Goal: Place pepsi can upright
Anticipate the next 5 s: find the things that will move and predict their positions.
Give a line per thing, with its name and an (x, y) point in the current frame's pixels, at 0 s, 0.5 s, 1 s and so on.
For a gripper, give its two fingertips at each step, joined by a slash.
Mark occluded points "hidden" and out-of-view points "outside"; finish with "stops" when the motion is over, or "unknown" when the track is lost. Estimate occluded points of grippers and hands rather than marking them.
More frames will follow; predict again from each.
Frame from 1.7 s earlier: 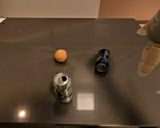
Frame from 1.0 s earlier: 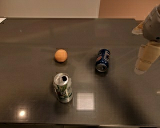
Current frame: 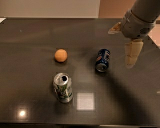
robot gripper: (108, 33)/(128, 67) (101, 34)/(128, 66) (95, 37)/(127, 64) (91, 44)/(127, 67) (89, 51)/(127, 69) (88, 56)/(127, 70) (86, 58)/(126, 69) (86, 59)/(122, 68) (88, 60)/(118, 67) (93, 62)/(110, 67) (93, 59)/(108, 65)

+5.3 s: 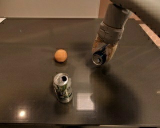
blue Pepsi can: (103, 55) (102, 50) (101, 48) (102, 47) (103, 48) (104, 50) (105, 51) (105, 52) (106, 53) (107, 53) (108, 54)
robot gripper: (92, 54)/(107, 63) (92, 46)/(104, 57) (93, 40)/(100, 54) (95, 37)/(100, 52) (99, 37)/(102, 52) (102, 38)/(103, 54) (104, 40)/(104, 55) (106, 40)/(104, 55) (108, 42)/(106, 56) (109, 43)/(107, 56) (110, 44)/(107, 57)

